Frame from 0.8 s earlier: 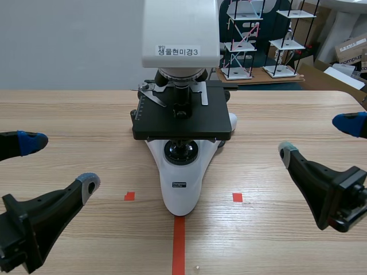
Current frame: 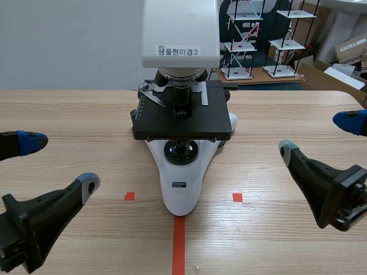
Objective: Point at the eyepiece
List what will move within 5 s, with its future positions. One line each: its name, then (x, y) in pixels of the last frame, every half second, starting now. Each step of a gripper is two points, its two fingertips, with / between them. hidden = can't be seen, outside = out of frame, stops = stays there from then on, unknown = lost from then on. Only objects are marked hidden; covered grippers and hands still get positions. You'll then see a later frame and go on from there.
robot's right gripper: (297, 146)/(348, 122) (335, 111)/(346, 105) outside outside outside outside outside outside stops

